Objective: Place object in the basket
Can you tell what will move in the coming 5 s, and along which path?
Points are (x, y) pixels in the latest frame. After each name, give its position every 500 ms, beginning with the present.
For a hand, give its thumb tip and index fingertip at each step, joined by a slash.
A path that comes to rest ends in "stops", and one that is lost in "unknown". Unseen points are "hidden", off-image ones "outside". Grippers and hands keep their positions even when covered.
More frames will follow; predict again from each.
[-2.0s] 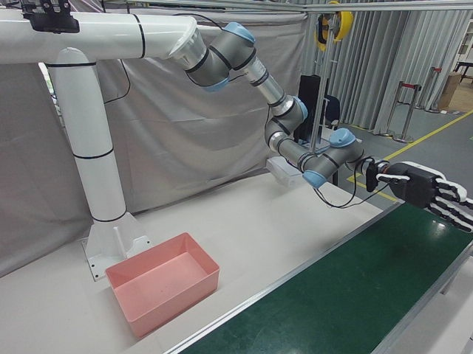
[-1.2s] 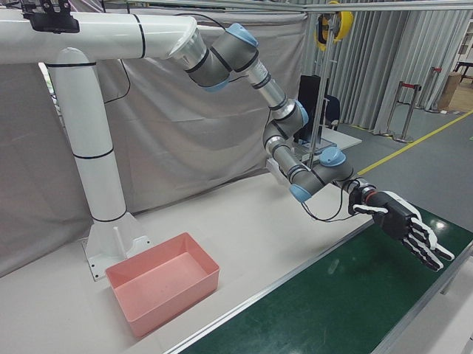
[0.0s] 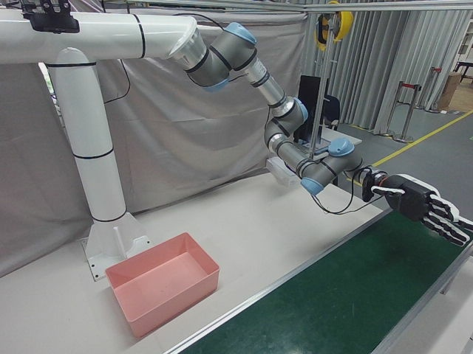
iced tea bottle with yellow cap: hidden hidden hidden hidden hidden hidden hidden hidden (210, 353) (232, 353) (251, 350)
five-fingered robot hand: (372, 189)/(472, 229) (378, 182)/(472, 217) (379, 179)/(472, 212) (379, 177)/(472, 210) (380, 176)/(472, 209) (380, 174)/(472, 206) (374, 181)/(472, 217) (368, 189)/(471, 231) (361, 196)/(470, 243) (356, 198)/(466, 246) (349, 206)/(458, 256)

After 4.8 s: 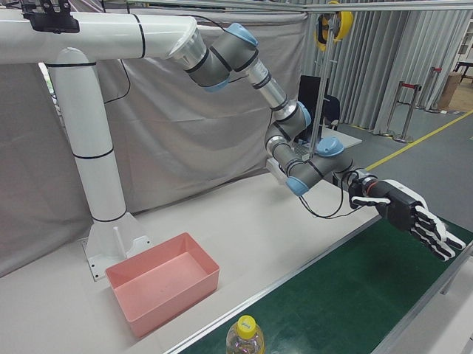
iced tea bottle with yellow cap: (245, 353) (260, 345) (276, 336) (295, 322) (309, 311) (322, 300) (331, 290) (329, 284) (327, 277) (283, 270) (216, 262)
five-fingered robot hand: (353, 199)/(463, 247) (343, 214)/(450, 267) (332, 229)/(437, 286) (324, 234)/(430, 295) (318, 239)/(422, 304) (311, 244)/(414, 313) (307, 250)/(397, 314) (306, 257)/(364, 299) (306, 264)/(331, 285) (263, 256)/(272, 274) (200, 240)/(199, 265)

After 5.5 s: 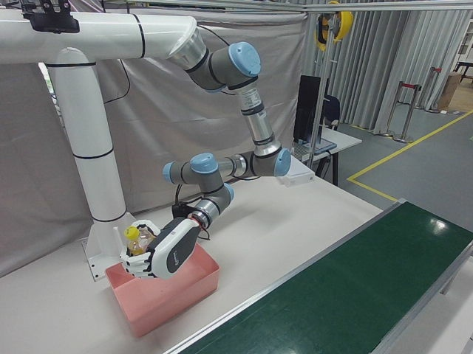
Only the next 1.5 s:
iced tea bottle with yellow cap: (147, 254) (143, 259) (140, 264) (137, 267)
five-fingered robot hand: (134, 224)/(123, 255) (131, 220)/(115, 264) (128, 216)/(107, 273) (126, 213)/(101, 279)

